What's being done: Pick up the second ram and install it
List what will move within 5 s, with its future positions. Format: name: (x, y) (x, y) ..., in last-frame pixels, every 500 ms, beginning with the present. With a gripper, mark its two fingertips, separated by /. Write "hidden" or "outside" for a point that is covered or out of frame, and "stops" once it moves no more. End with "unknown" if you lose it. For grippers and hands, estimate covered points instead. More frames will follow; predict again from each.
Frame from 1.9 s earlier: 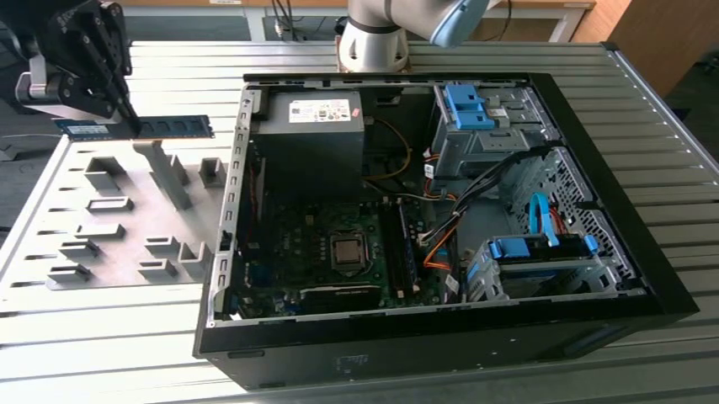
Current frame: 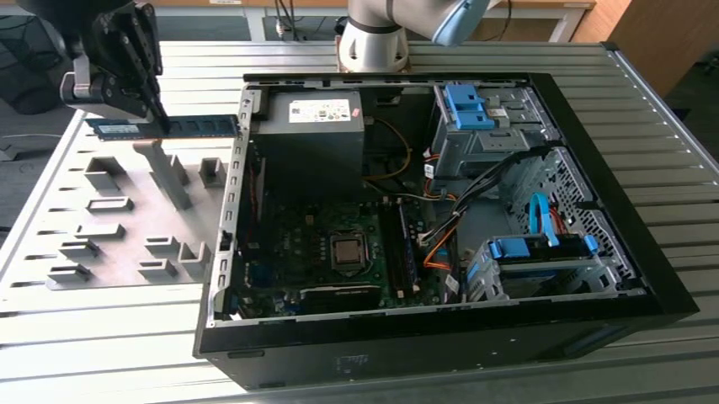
blue RAM stick: (164, 127) (175, 127) (185, 127) (195, 126) (206, 126) (220, 126) (242, 125) (262, 125) (282, 124) (296, 124) (311, 124)
gripper: (164, 139)/(163, 142) (173, 139)/(171, 142) (181, 138)/(180, 142) (191, 138)/(190, 142) (203, 138)/(202, 142) (217, 138)/(216, 141) (235, 138)/(235, 141) (256, 137)/(256, 141) (275, 137)/(275, 140) (291, 137)/(291, 140) (304, 136)/(304, 140)

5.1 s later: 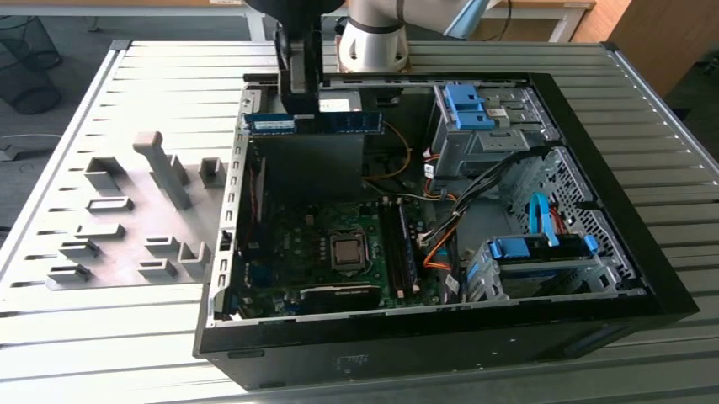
blue RAM stick: (313, 123) (322, 123) (329, 123) (339, 122) (347, 122) (356, 122) (368, 122) (379, 122) (391, 121) (402, 121) (410, 121)
gripper: (307, 136)/(306, 140) (315, 136)/(315, 140) (323, 136)/(323, 139) (330, 136)/(330, 139) (337, 136)/(337, 139) (346, 136)/(346, 139) (357, 135)/(357, 139) (368, 135)/(369, 138) (380, 135)/(380, 138) (390, 135)/(391, 138) (400, 134)/(400, 138)

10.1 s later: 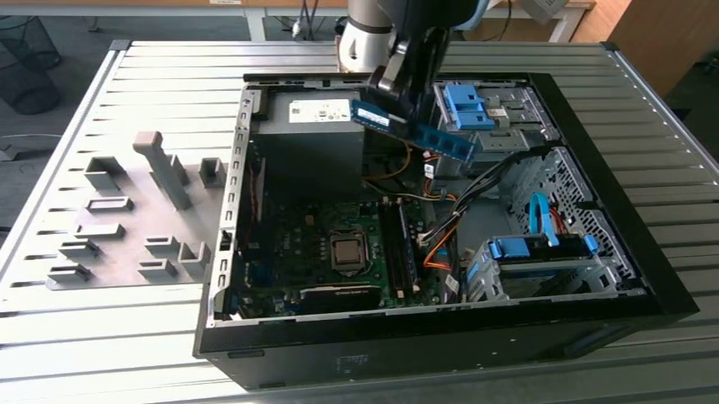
blue RAM stick: (412, 131) (412, 133) (412, 135) (412, 138) (411, 140) (410, 143) (409, 145) (409, 148) (408, 150) (407, 153) (405, 155)

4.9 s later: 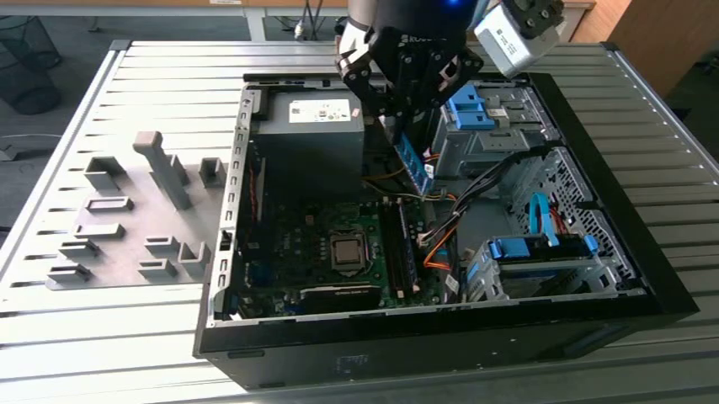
blue RAM stick: (406, 155) (404, 157) (402, 159) (402, 160) (402, 162) (402, 164) (402, 168) (402, 172) (402, 175) (401, 180) (401, 183)
gripper: (397, 148)/(393, 149) (397, 149)/(392, 149) (396, 149)/(392, 150) (396, 150)/(392, 150) (397, 150)/(393, 150) (399, 153)/(395, 153) (399, 156)/(395, 156) (398, 159)/(394, 159) (398, 163)/(394, 163) (397, 166)/(393, 166) (396, 170)/(392, 170)

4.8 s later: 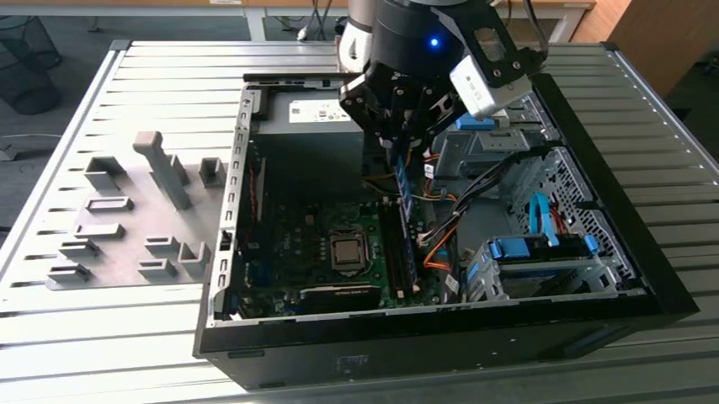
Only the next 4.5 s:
blue RAM stick: (401, 182) (400, 184) (400, 186) (399, 188) (399, 189) (399, 189) (398, 191) (398, 193) stops

